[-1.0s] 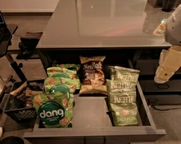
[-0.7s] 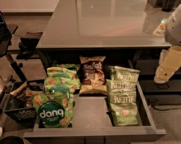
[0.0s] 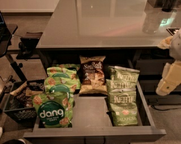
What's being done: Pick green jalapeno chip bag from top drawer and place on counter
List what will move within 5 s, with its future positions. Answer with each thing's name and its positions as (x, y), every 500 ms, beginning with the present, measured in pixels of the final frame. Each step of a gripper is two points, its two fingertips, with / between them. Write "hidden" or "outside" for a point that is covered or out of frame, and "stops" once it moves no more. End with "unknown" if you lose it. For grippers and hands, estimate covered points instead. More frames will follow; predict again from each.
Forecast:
robot gripper: (159, 93)/(159, 46) (151, 110)/(157, 65) (144, 116)/(154, 75) (137, 116)/(151, 81) (131, 116)/(148, 87) (123, 121)/(142, 96) (115, 127)/(137, 104) (113, 127)/(134, 104) (109, 121)/(131, 102) (110, 119)/(132, 99) (112, 118)/(134, 95)

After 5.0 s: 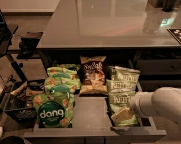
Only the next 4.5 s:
green Kettle jalapeno chip bag: (123, 108) (123, 108) (123, 108) (122, 108) (121, 108) (121, 109) (120, 109) (121, 107) (123, 97) (125, 88)
green Kettle jalapeno chip bag: (121, 97) (121, 97) (121, 97) (121, 97) (121, 97) (119, 96) (118, 95) stops
robot gripper: (112, 118)/(134, 95) (112, 120)/(134, 99) (111, 121)/(133, 102) (111, 121)/(132, 105) (111, 119)/(130, 106) (114, 116)/(125, 110) (116, 114)/(123, 111) (118, 110)/(123, 107) (120, 100)/(125, 96) (122, 91)/(127, 86)

